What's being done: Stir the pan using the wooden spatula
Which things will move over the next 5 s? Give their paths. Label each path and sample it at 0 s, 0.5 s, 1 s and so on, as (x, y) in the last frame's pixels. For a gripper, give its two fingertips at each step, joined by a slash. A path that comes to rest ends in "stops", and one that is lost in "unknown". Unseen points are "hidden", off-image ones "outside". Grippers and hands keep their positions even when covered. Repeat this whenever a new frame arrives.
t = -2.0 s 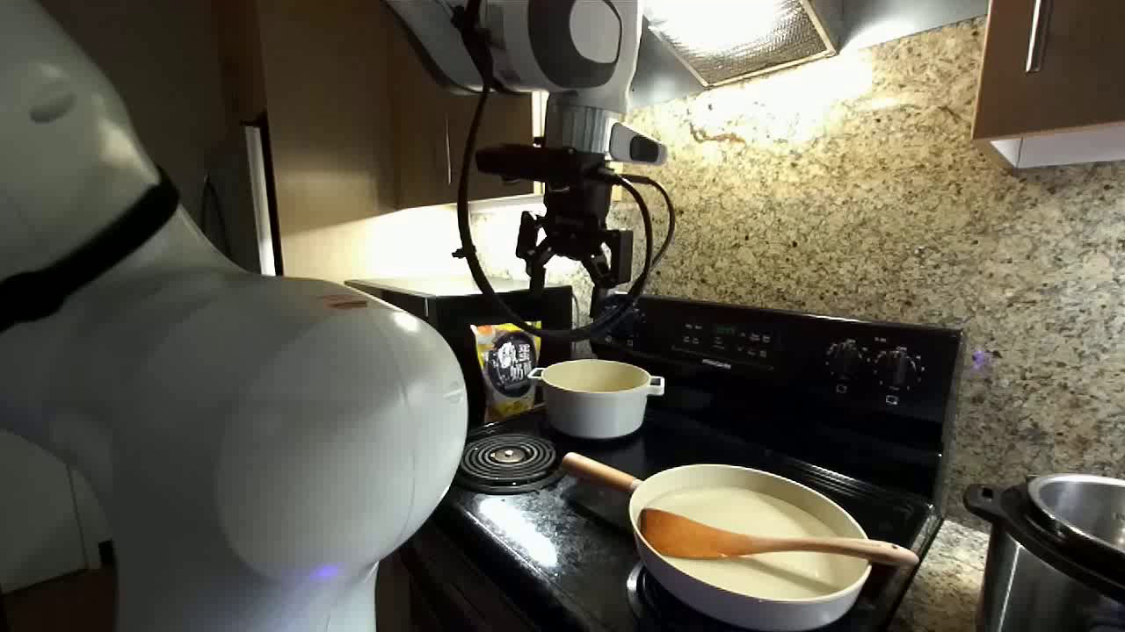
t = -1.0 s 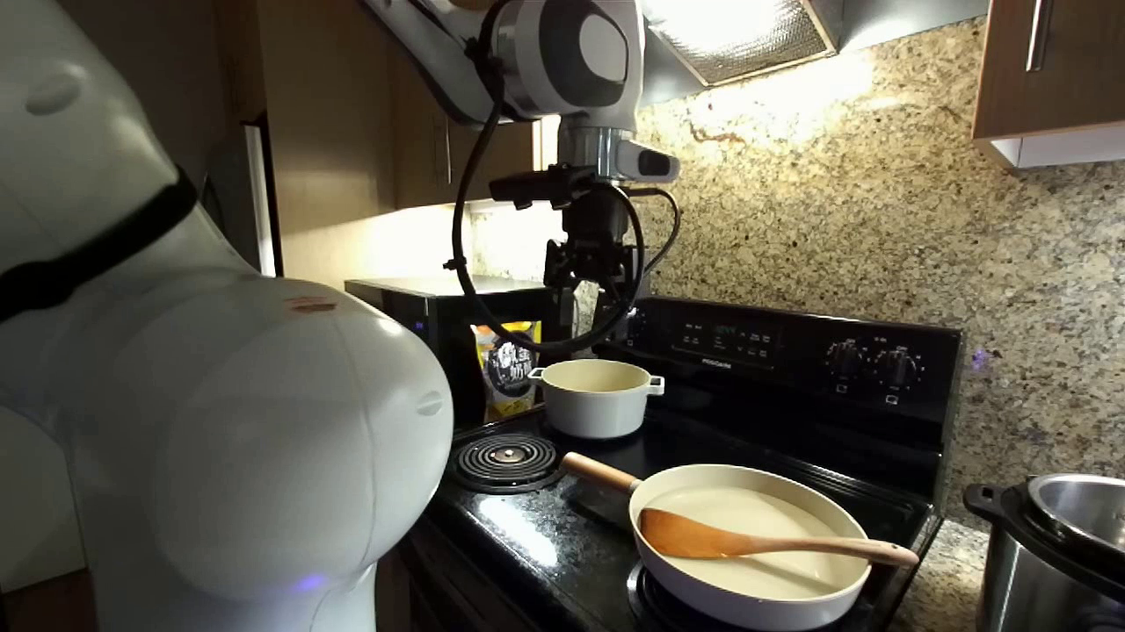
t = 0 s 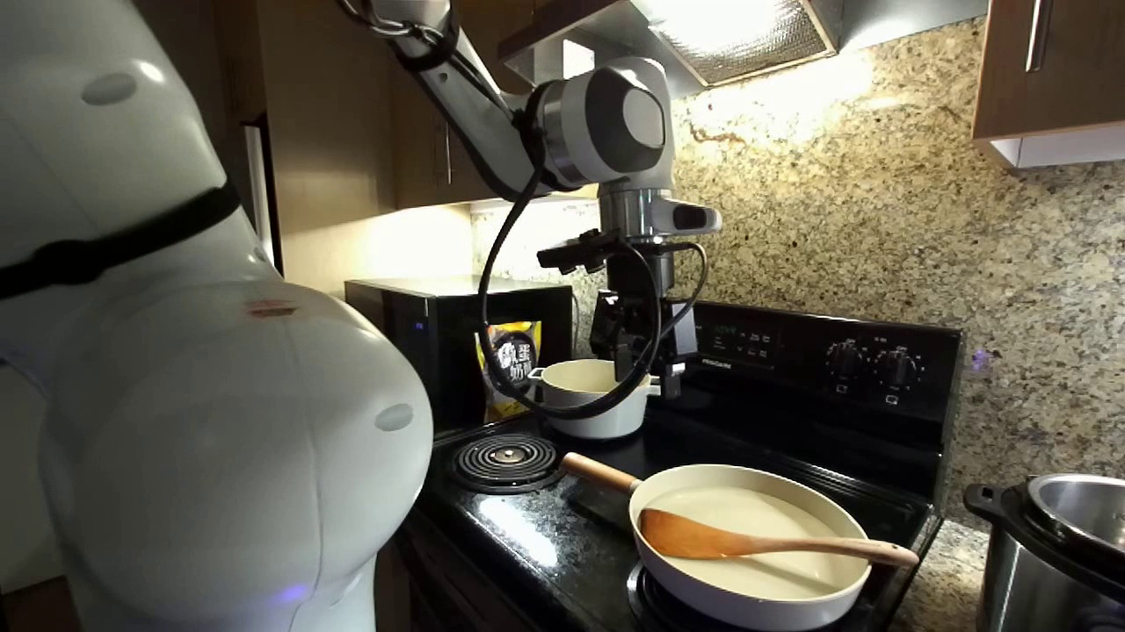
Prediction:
gripper: (671, 397)/(628, 382) (706, 426)/(664, 404) (713, 431)/(672, 406) (621, 356)/(597, 351) (615, 354)/(595, 349) (616, 354)/(595, 349) (634, 355)/(593, 345) (660, 385)/(617, 372) (686, 428)/(652, 411) (733, 458)/(698, 440) (786, 462)/(749, 442)

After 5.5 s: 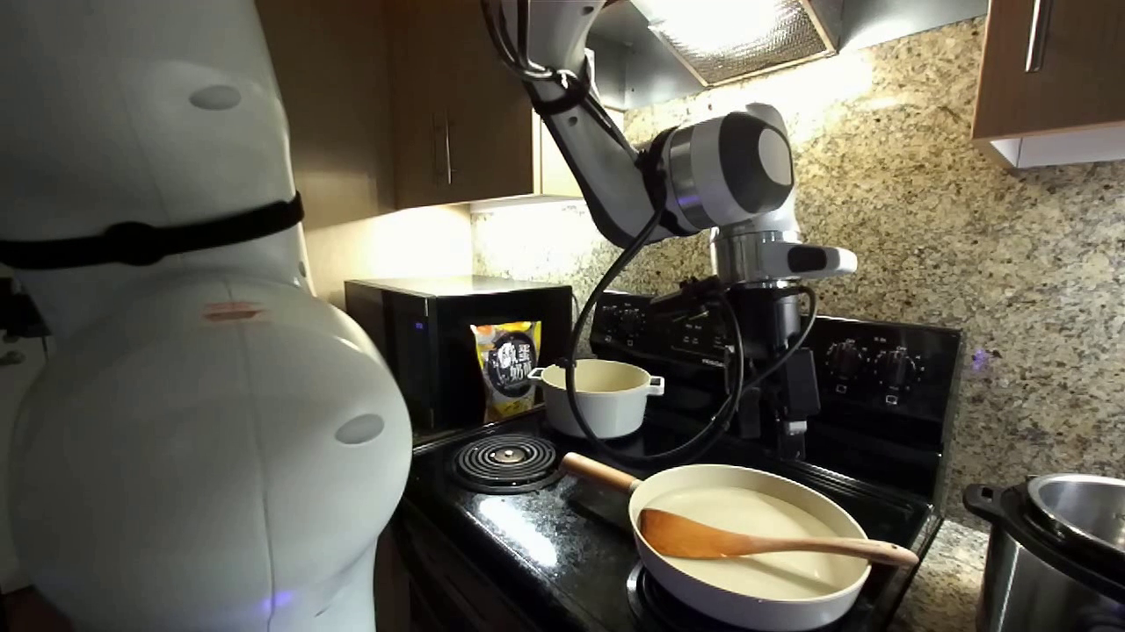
gripper: (792, 458)/(754, 438) (792, 458)/(753, 438) (771, 450)/(736, 432) (771, 461)/(751, 441) (802, 490)/(789, 470) (842, 517)/(829, 496) (874, 538)/(859, 515) (890, 522)/(863, 497) (878, 515)/(849, 482) (873, 544)/(849, 505) (874, 549)/(850, 511)

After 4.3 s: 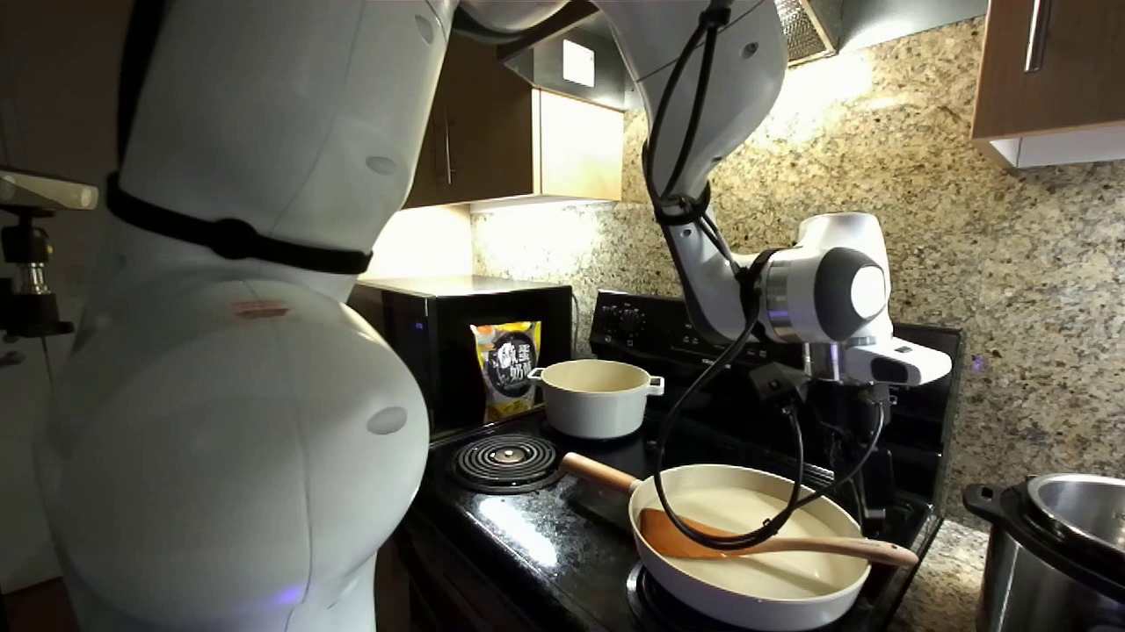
wooden spatula: (775, 541) (775, 541) (775, 541) (775, 541) (775, 541) (775, 541) (775, 541) (775, 542) (781, 546) (801, 552) (817, 550)
gripper: (872, 535)/(847, 497) (873, 549)/(849, 510) (874, 551)/(852, 511) (883, 562)/(863, 520) (894, 571)/(874, 528) (896, 574)/(876, 531) (899, 575)/(879, 532) (898, 574)/(886, 548) (897, 570)/(891, 558) (925, 577)/(918, 565) (955, 566)/(948, 555)

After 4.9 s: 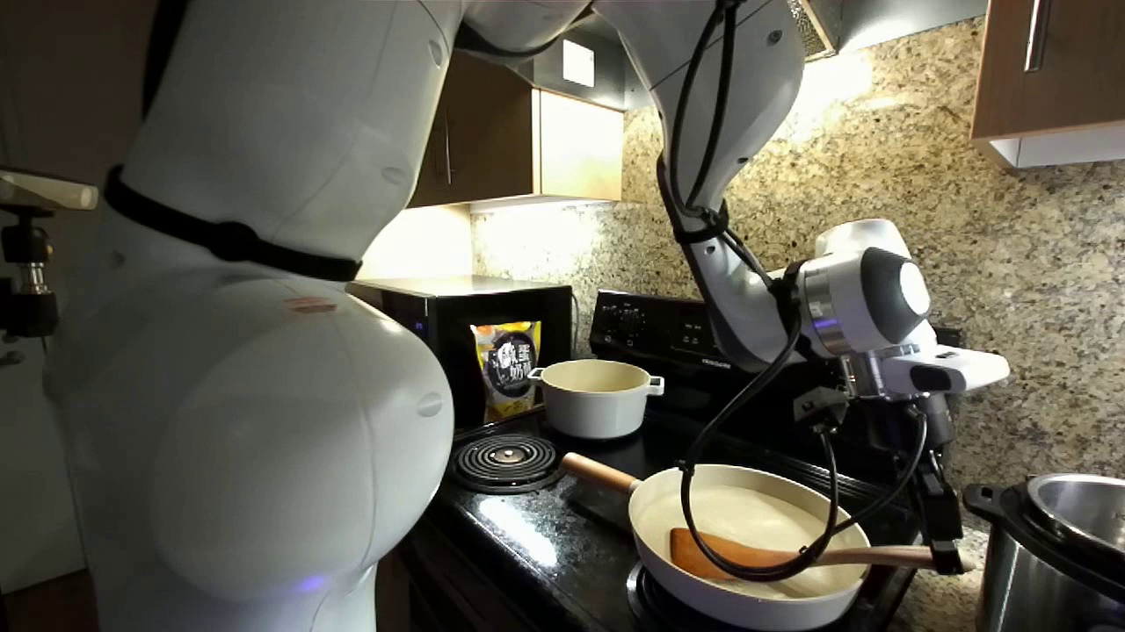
wooden spatula: (816, 557) (819, 534) (823, 511) (803, 494) (776, 487) (765, 502) (794, 535) (837, 550) (879, 541) (916, 529) (875, 493)
gripper: (951, 572)/(944, 561) (960, 531)/(954, 523) (941, 478)/(935, 473) (914, 453)/(909, 449) (874, 439)/(868, 436) (870, 463)/(864, 459) (916, 517)/(909, 512) (992, 552)/(983, 546) (1035, 532)/(1025, 526) (1061, 485)/(1051, 480) (990, 438)/(983, 434)

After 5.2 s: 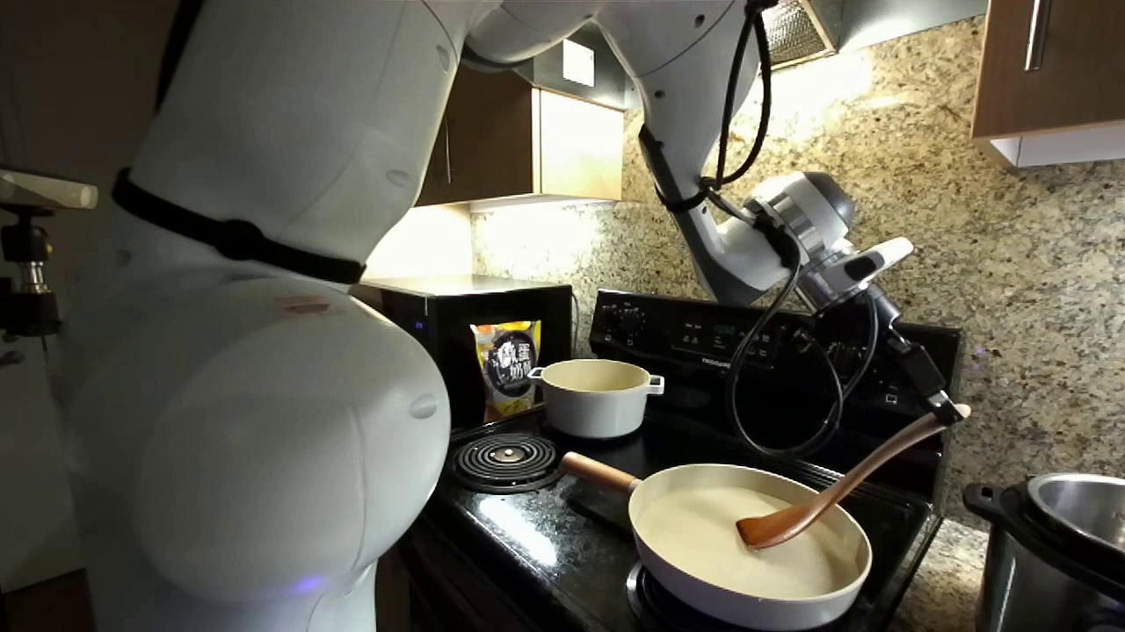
wooden spatula: (851, 479) (818, 476) (805, 507) (836, 547) (881, 565) (904, 544) (886, 507) (846, 481) (808, 484) (816, 519) (870, 554)
gripper: (957, 422)/(949, 420) (915, 412)/(907, 411) (919, 457)/(909, 456) (971, 519)/(959, 514) (1035, 555)/(1023, 546) (1052, 517)/(1039, 509) (1020, 460)/(1009, 454) (950, 426)/(941, 422) (904, 429)/(895, 425) (937, 490)/(927, 485) (1020, 537)/(1007, 530)

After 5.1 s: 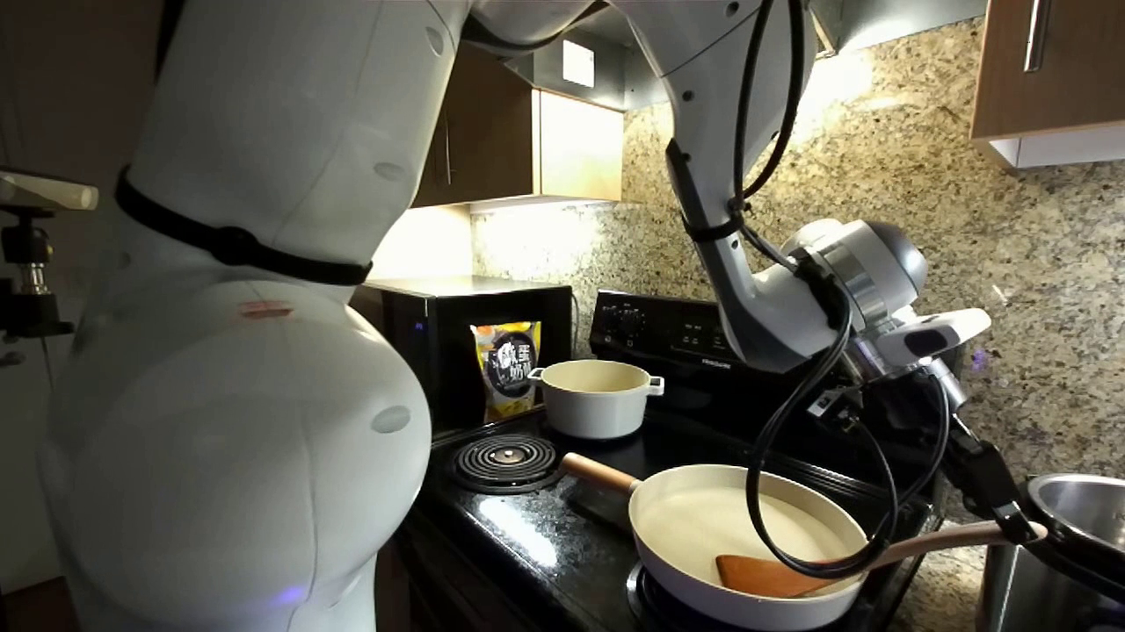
wooden spatula: (877, 558) (899, 544) (903, 509) (852, 480) (810, 472) (807, 509) (856, 558) (875, 535) (894, 512) (899, 489) (852, 466)
gripper: (1026, 539)/(1014, 531) (1046, 515)/(1033, 508) (1031, 459)/(1020, 454) (956, 419)/(947, 416) (907, 411)/(898, 409) (921, 464)/(912, 462) (1002, 534)/(989, 529) (1056, 546)/(1042, 539) (1066, 482)/(1053, 477) (1010, 419)/(1000, 416) (942, 392)/(933, 390)

